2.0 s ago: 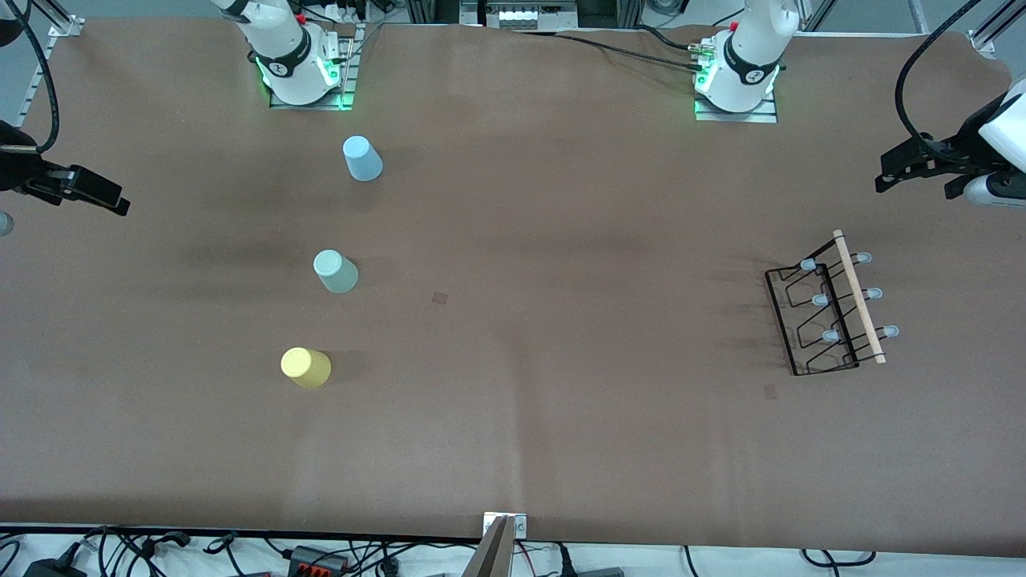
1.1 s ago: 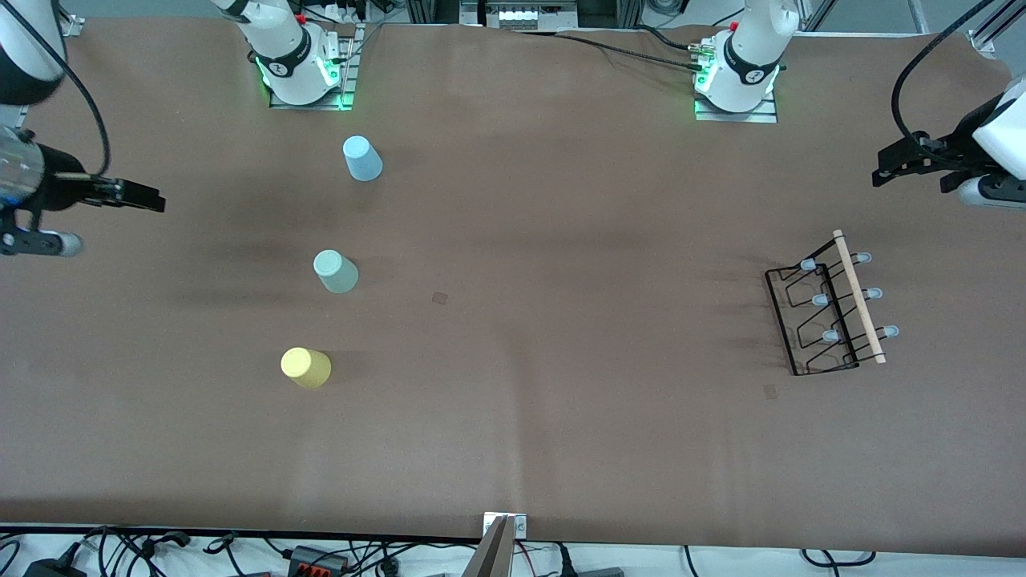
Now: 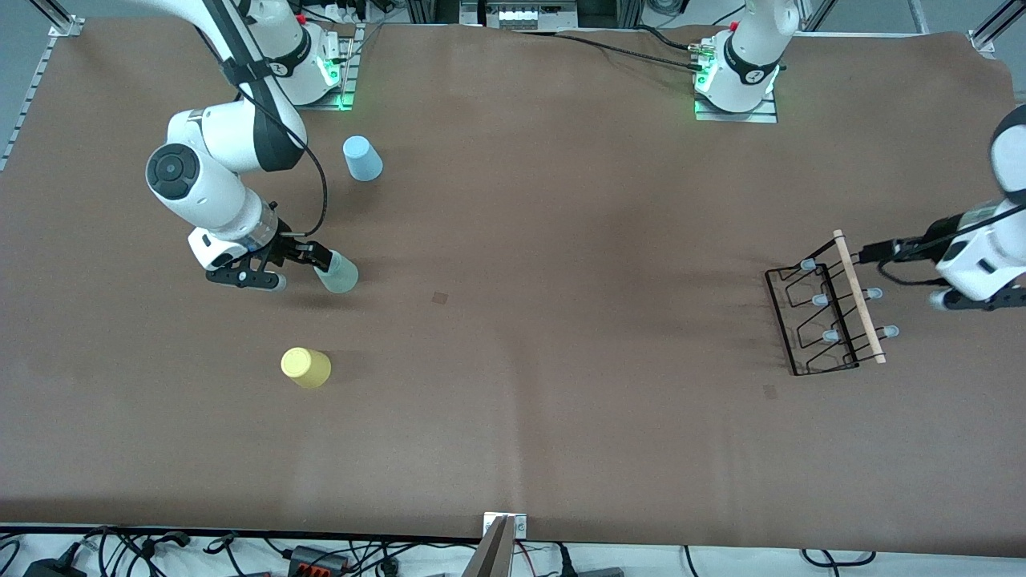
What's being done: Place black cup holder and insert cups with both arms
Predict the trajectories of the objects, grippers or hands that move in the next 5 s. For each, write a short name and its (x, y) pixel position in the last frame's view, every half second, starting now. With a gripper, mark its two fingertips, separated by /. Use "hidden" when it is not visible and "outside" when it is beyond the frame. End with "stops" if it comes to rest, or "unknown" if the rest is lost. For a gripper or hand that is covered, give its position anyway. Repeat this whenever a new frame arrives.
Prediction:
black wire cup holder with wooden handle: (827, 309) (827, 309) (827, 309) (774, 298) (718, 285) (656, 272) (575, 256) (551, 253) stops
pale green cup: (335, 271) (335, 271) (335, 271) (335, 271) (335, 271) (334, 271) (331, 273) (307, 264) (308, 236) (376, 191) (479, 181)
robot's left gripper: (863, 257)/(914, 254) (834, 281)/(870, 278) (833, 289)/(858, 287) (843, 289)/(851, 288) (808, 272)/(817, 273) (664, 248)/(672, 248) (563, 227)/(571, 227) (543, 228)/(559, 229) (554, 240)/(602, 239) (724, 261)/(782, 261) (847, 235)/(911, 243)
robot's right gripper: (282, 264)/(324, 268) (287, 268)/(327, 274) (294, 269)/(334, 276) (309, 267)/(348, 275) (312, 265)/(351, 273) (318, 266)/(348, 272) (317, 267)/(345, 273) (284, 256)/(315, 262) (264, 245)/(296, 252) (361, 167)/(391, 182) (471, 166)/(495, 185)

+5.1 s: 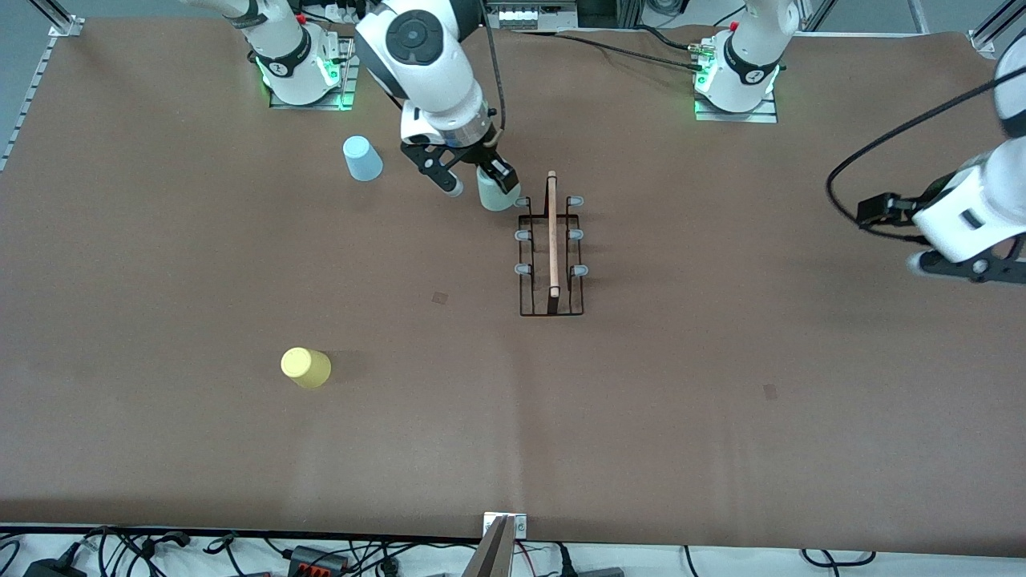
pale green cup: (497, 188) (513, 191) (521, 195) (523, 210) stops
yellow cup: (306, 367) (306, 367) (306, 367) (306, 367) (306, 367) (306, 367) (306, 367) (306, 367) (309, 368) (353, 336) (449, 274)
robot's left gripper: (861, 226)/(926, 234) (889, 190)/(957, 194) (889, 198)/(957, 202) (893, 190)/(962, 194) (895, 190)/(964, 193) (893, 190)/(963, 194) (891, 189)/(961, 193) stops
robot's right gripper: (484, 170)/(506, 189) (501, 174)/(523, 193) (508, 179)/(530, 198) (473, 194)/(506, 220) (297, 276)/(341, 287) (245, 335)/(292, 330) (263, 358)/(308, 353) (271, 365)/(315, 360) (281, 367)/(311, 364) (317, 340)/(349, 338) (445, 243)/(477, 252)

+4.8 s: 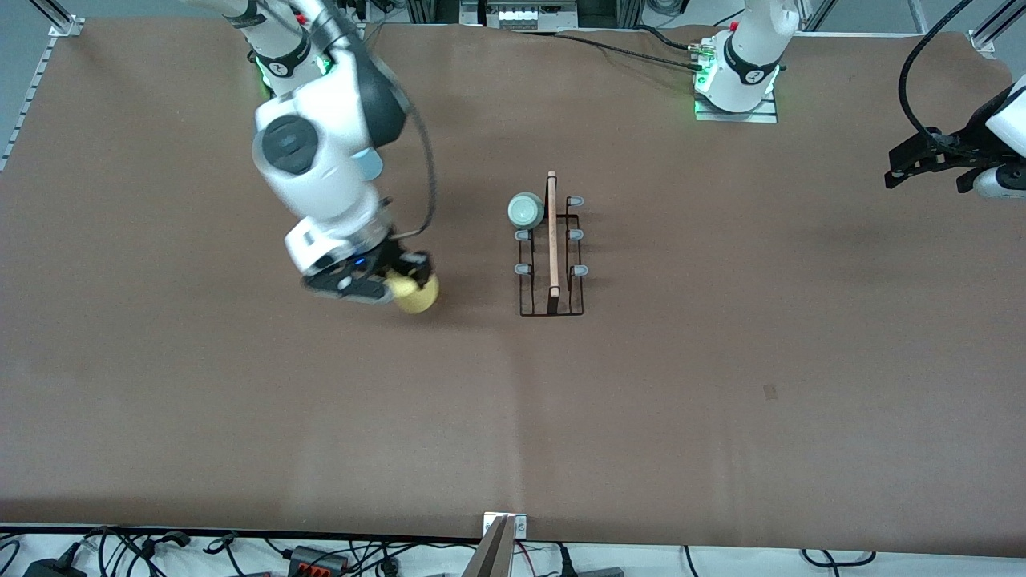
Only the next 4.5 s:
yellow cup: (412, 288) (499, 255) (525, 262) (526, 276) stops
robot's right gripper: (384, 283)/(417, 288) (492, 224)/(522, 237) (508, 248)/(538, 261) (507, 258)/(537, 270) (461, 270)/(506, 288) (207, 257)/(264, 272) (8, 216)/(72, 230) (62, 215)/(127, 219) stops

